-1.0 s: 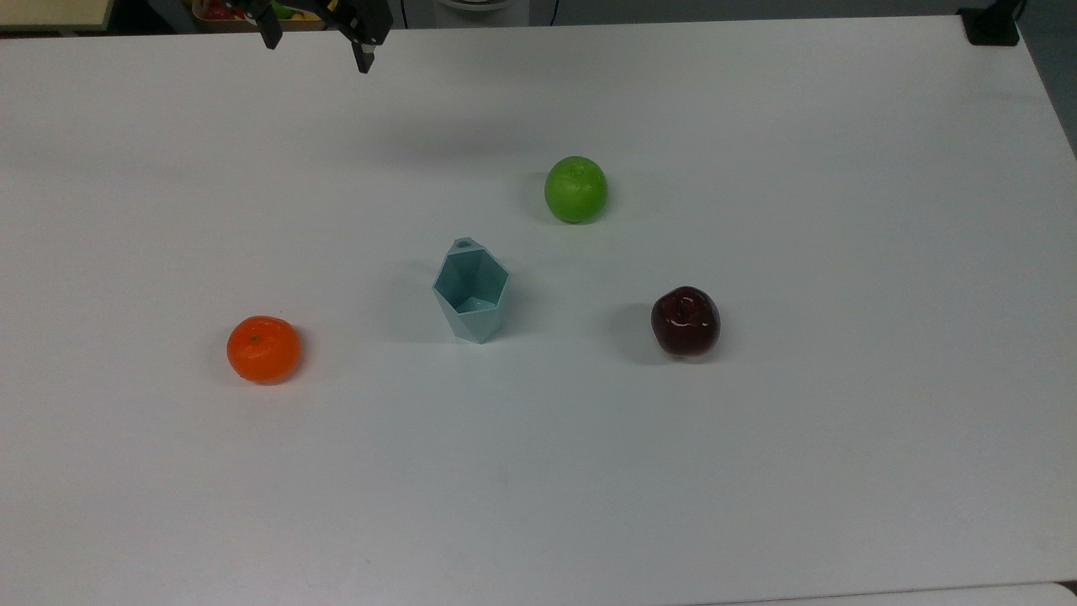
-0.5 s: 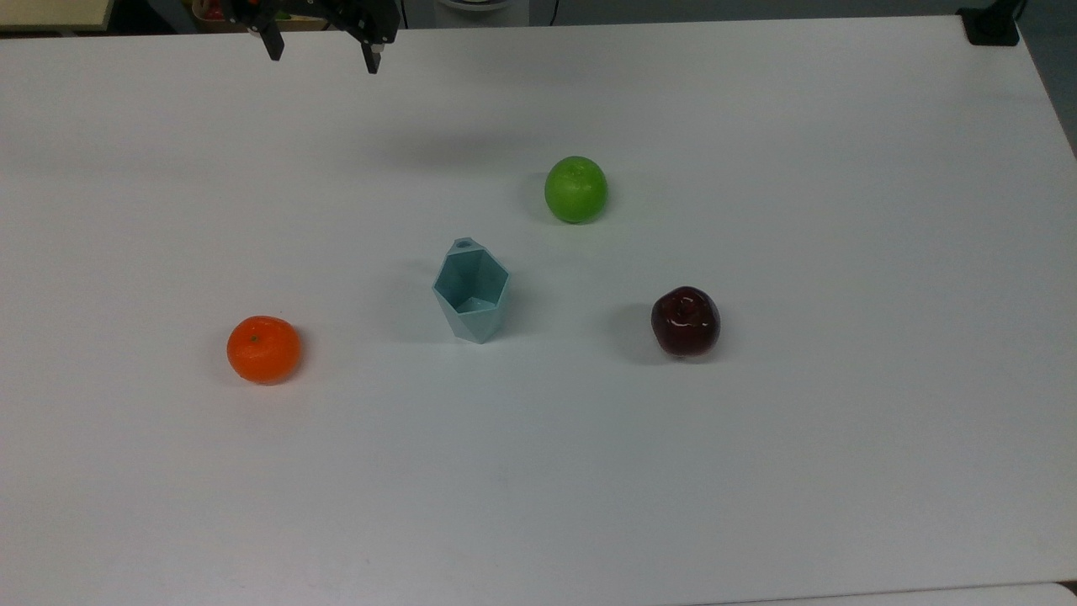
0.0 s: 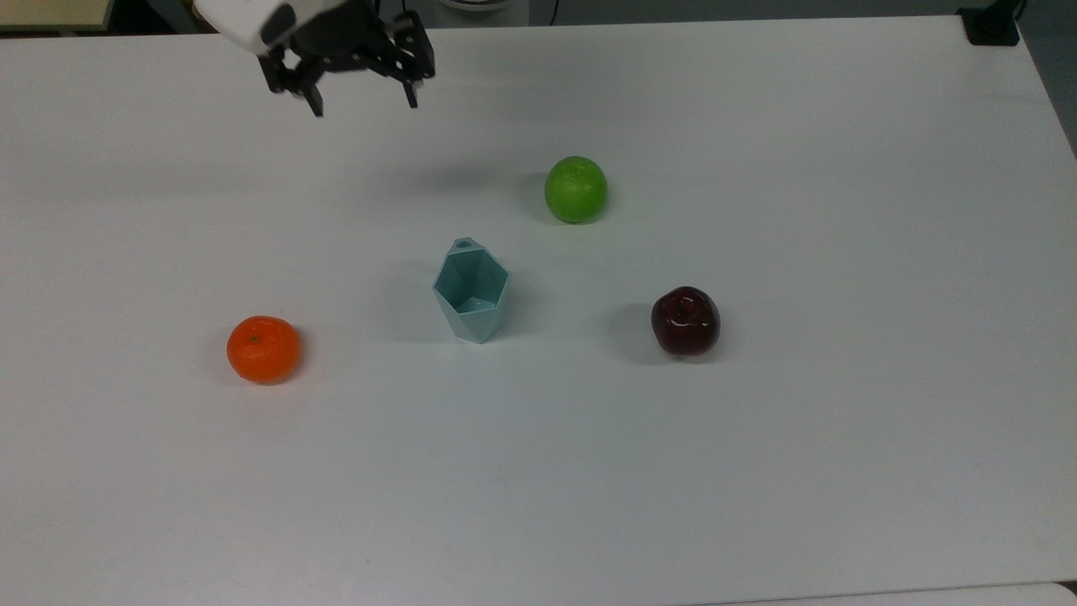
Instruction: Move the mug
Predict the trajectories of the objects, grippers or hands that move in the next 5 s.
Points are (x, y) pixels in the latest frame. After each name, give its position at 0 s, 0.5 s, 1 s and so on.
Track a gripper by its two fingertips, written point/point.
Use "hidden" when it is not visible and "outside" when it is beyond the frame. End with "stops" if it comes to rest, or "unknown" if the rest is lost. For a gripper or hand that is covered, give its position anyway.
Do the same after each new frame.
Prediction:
teal hexagonal mug: (471, 291) (471, 291) (471, 291) (470, 291) (469, 294) (450, 279) (392, 206) (338, 181) (351, 190) (359, 192) (363, 193)
gripper: (328, 115)/(413, 109) (399, 217)/(475, 203) (419, 252)/(488, 237) (435, 255)/(468, 247) (442, 254)/(460, 249) (432, 243)/(451, 240) (383, 156)/(404, 155) (336, 132)/(355, 133) (353, 142)/(371, 143) (362, 147)/(380, 148) (342, 143)/(399, 147)

